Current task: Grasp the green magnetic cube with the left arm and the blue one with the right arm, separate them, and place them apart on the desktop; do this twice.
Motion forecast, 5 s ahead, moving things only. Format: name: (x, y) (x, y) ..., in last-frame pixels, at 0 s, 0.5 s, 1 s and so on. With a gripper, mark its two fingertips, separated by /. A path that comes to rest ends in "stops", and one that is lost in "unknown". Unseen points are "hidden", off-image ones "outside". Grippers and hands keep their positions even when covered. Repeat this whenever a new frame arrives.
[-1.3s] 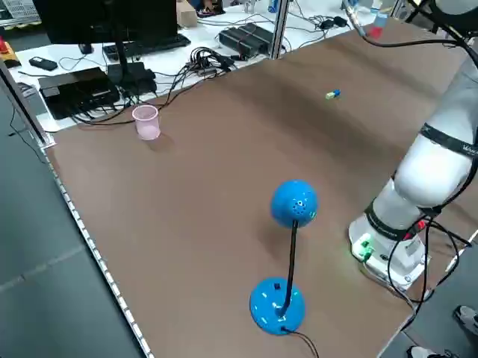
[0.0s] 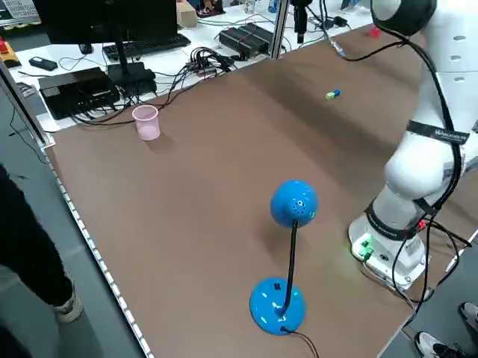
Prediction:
left gripper: (299, 37)/(301, 43) (306, 52)/(313, 58) (314, 67)/(324, 74) (320, 80)/(334, 87) (321, 85)/(334, 92) (322, 89)/(334, 97) (322, 93)/(333, 99) (323, 96)/(331, 100) stops
right gripper: outside outside outside (337, 65)/(348, 68) (336, 75)/(348, 78) (335, 84)/(348, 89) (335, 88)/(346, 94) (335, 90)/(344, 95) (335, 91)/(342, 95) (335, 92)/(340, 95) (333, 92)/(338, 96)

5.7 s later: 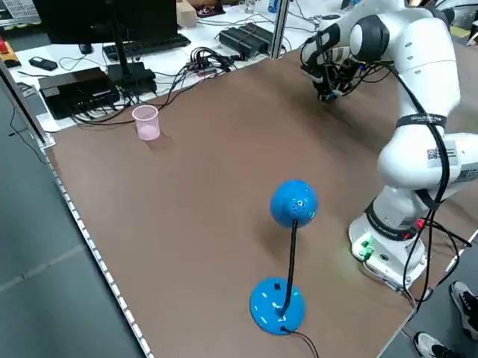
green magnetic cube: (324, 98) (327, 98) (328, 98) (328, 98) (328, 98) (329, 98) (324, 95) (319, 92) (309, 87) (294, 81) (282, 77)
left gripper: (320, 99)/(325, 101) (324, 99)/(329, 102) (324, 99)/(329, 102) (325, 99)/(329, 102) (325, 99)/(329, 102) (326, 100)/(330, 102) (320, 96)/(325, 99) (315, 92)/(320, 95) (306, 84)/(312, 87) (294, 72)/(302, 76) (287, 64)/(298, 70)

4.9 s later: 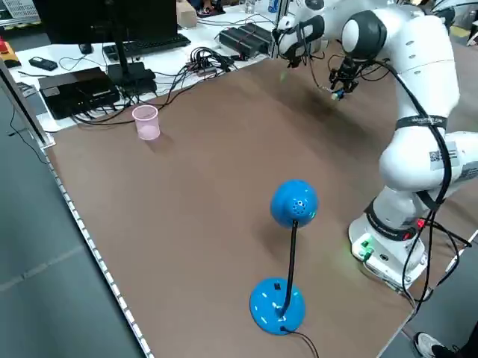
green magnetic cube: (335, 96) (334, 96) (333, 96) (333, 96) (334, 96) (334, 97) (334, 97) hidden hidden hidden (330, 108)
left gripper: (284, 62)/(294, 67) (300, 73)/(312, 79) (316, 84)/(329, 92) (324, 91)/(335, 98) (329, 96)/(338, 101) (329, 97)/(337, 101) (330, 98)/(336, 101) (331, 99)/(336, 101) (330, 101)/(335, 103) (328, 104)/(333, 106) (326, 107)/(331, 110)

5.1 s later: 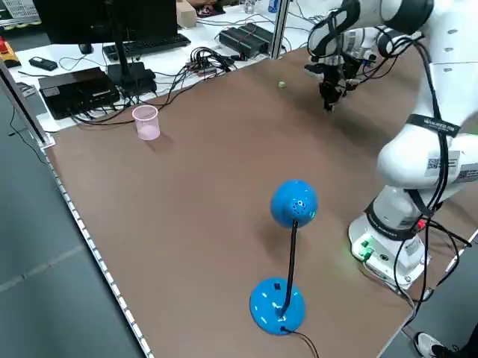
left gripper: (326, 108)/(330, 110) (358, 120)/(362, 123) (389, 132)/(395, 135) (374, 115)/(383, 120) (347, 92)/(361, 98) (340, 91)/(354, 98) (333, 91)/(347, 98) (327, 91)/(341, 98) (329, 92)/(341, 98) stops
right gripper: (336, 91)/(344, 95) (335, 89)/(345, 95) (334, 88)/(346, 95) (340, 80)/(352, 87) (347, 72)/(359, 78) (347, 72)/(358, 78) (346, 73)/(358, 78) (346, 74)/(357, 78) (346, 78)/(357, 83) (346, 82)/(358, 88) (345, 86)/(356, 92)

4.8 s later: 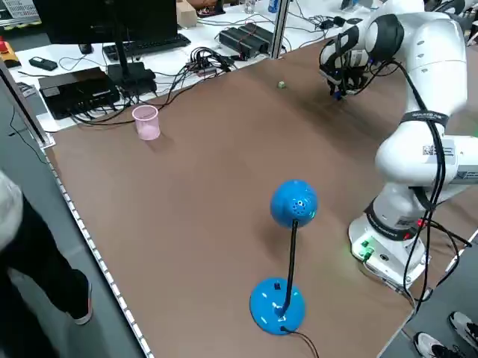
blue magnetic cube: (336, 95) (336, 95) (335, 95) (337, 94) (339, 94) (338, 92) (338, 91) (343, 83) (348, 75) (355, 80) (362, 94)
blue magnetic cube: (339, 93) (339, 93) (338, 93) hidden hidden hidden hidden hidden (398, 92) hidden hidden
left gripper: (332, 95)/(340, 99) (332, 95)/(339, 99) (332, 95)/(338, 99) (334, 95)/(339, 98) (336, 95)/(341, 97) (335, 94)/(340, 96) (335, 92)/(340, 95) (340, 84)/(345, 86) (346, 76)/(350, 78) (352, 81)/(357, 83) (359, 95)/(364, 98)
right gripper: (347, 85)/(358, 90) (343, 88)/(354, 94) (340, 91)/(350, 97) (340, 92)/(347, 97) (340, 91)/(345, 97) (339, 90)/(344, 94) (338, 89)/(344, 93) (361, 90)/(367, 94) (384, 92)/(391, 94) (400, 97)/(407, 99) (412, 105)/(419, 108)

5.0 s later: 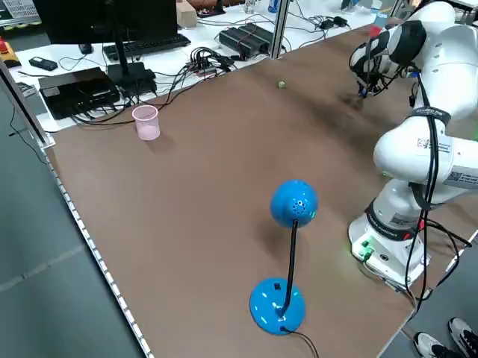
blue magnetic cube: (362, 94) (363, 94) (363, 94) (363, 94) (363, 94) (363, 94) (363, 94) (363, 94) (352, 81) (341, 69) (331, 61)
left gripper: (359, 95)/(364, 98) (350, 70)/(363, 81) (325, 55)/(340, 61) (296, 42)/(311, 41) (268, 29)/(283, 21) (267, 25)/(285, 18) (271, 22)/(291, 16) stops
right gripper: (412, 105)/(419, 108) (412, 108)/(423, 112) (401, 102)/(413, 103) (387, 93)/(399, 92) (373, 84)/(385, 80) (365, 88)/(376, 84) (361, 93)/(370, 90) (361, 95)/(367, 93) (350, 83)/(355, 81) (339, 70)/(344, 68) (330, 62)/(334, 60)

